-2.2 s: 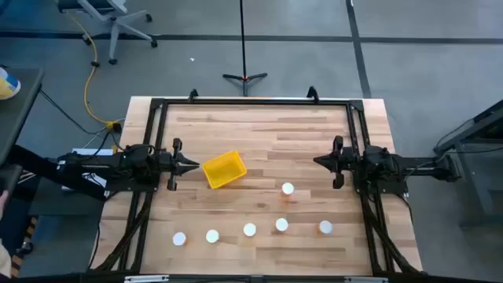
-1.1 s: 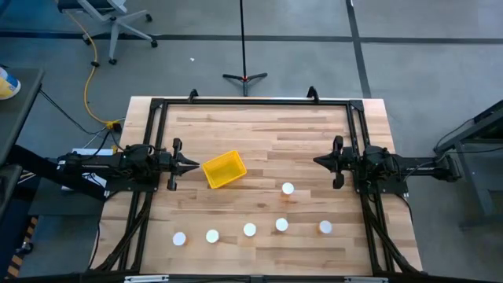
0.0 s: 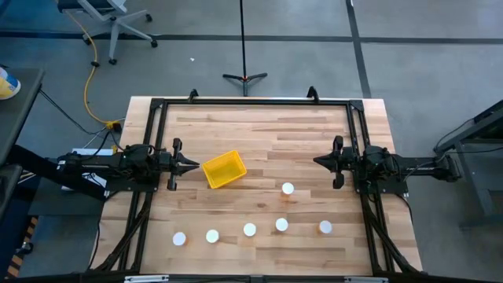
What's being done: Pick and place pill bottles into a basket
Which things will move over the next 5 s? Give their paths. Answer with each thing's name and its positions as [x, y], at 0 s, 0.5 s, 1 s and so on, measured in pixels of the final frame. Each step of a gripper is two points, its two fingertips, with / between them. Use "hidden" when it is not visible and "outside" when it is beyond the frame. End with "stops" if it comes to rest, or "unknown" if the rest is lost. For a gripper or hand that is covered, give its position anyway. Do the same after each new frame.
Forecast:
robot's left gripper: [199, 163]/[199, 167] [199, 164]/[199, 167] [199, 163]/[199, 167] [199, 164]/[199, 167] [199, 164]/[199, 167] [199, 164]/[199, 167] [199, 164]/[199, 167] [199, 163]/[199, 166] [199, 163]/[199, 166] [198, 154]/[198, 161] [191, 149]/[186, 162]
robot's right gripper: [313, 160]/[313, 160] [313, 160]/[313, 160] [313, 160]/[313, 160] [313, 160]/[313, 160] [313, 160]/[313, 160] [313, 160]/[313, 159] [313, 160]/[313, 160] [313, 159]/[313, 159] [314, 157]/[314, 157] [316, 156]/[316, 151] [324, 158]/[322, 146]

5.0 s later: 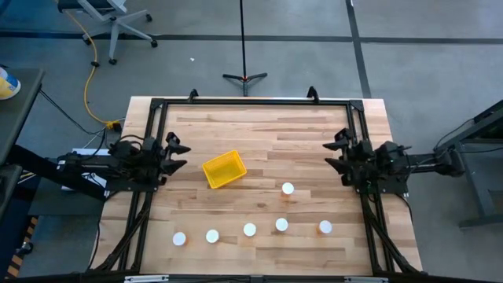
robot's left gripper: [191, 149]/[186, 162] [196, 147]/[193, 160] [201, 150]/[198, 161] stops
robot's right gripper: [324, 158]/[322, 146] [313, 166]/[312, 154] [308, 177]/[307, 165] [299, 182]/[300, 171] [295, 193]/[296, 182] [295, 198]/[297, 189] [293, 199]/[295, 190] [289, 199]/[292, 187] [286, 198]/[290, 183] stops

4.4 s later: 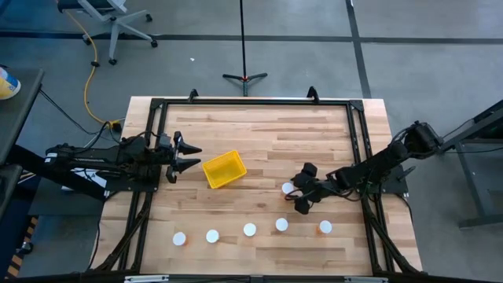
orange pill bottle with white cap: [287, 192] [287, 192] [287, 192] [287, 192] [285, 191] [274, 183] [262, 170] [247, 158] [236, 156] [234, 158] [231, 160]
robot's right gripper: [286, 195]/[289, 181] [283, 198]/[286, 183] [282, 197]/[286, 183] [283, 196]/[285, 186] [281, 195]/[283, 186] [274, 189]/[275, 180] [257, 174]/[257, 164] [246, 161]/[247, 152] [232, 160]/[232, 151] stops

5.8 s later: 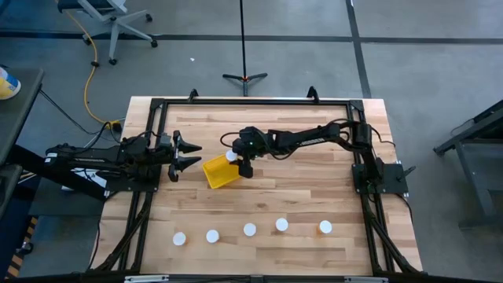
robot's right gripper: [230, 163]/[230, 154] [229, 166]/[230, 154] [226, 163]/[226, 150] [234, 173]/[233, 160] [248, 175]/[248, 159] [277, 181]/[280, 164] [304, 189]/[309, 174] [315, 210]/[317, 193] [329, 247]/[322, 228] [322, 236]/[321, 219] [321, 236]/[323, 221]

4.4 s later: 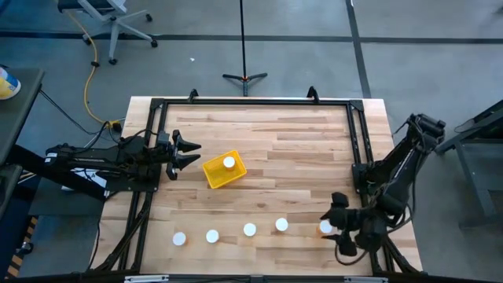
orange pill bottle with white cap: [324, 229] [324, 229] [324, 229] [324, 229] [324, 229] [324, 229] [322, 227] [319, 223] [305, 203] [281, 179] [253, 168]
robot's right gripper: [323, 237]/[321, 220] [320, 238]/[321, 222] [322, 234]/[324, 219] [322, 233]/[323, 218] [322, 234]/[323, 219] [323, 234]/[324, 221] [323, 233]/[324, 222] [319, 227]/[320, 216] [307, 207]/[309, 196] [283, 187]/[283, 176] [253, 174]/[252, 162]

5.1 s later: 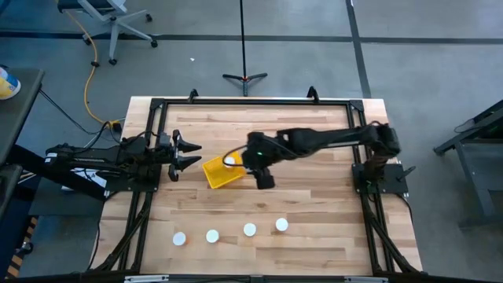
orange pill bottle with white cap: [247, 167] [234, 167] [233, 169] [233, 169] [233, 171] stops
robot's right gripper: [247, 172]/[245, 161] [236, 172]/[233, 161] [237, 173]/[233, 163] [238, 171]/[235, 162] [240, 173]/[237, 163] [240, 175]/[236, 162] [244, 173]/[241, 161] [255, 172]/[252, 160] [279, 189]/[278, 178] [282, 238]/[278, 229] [291, 167]/[291, 158]

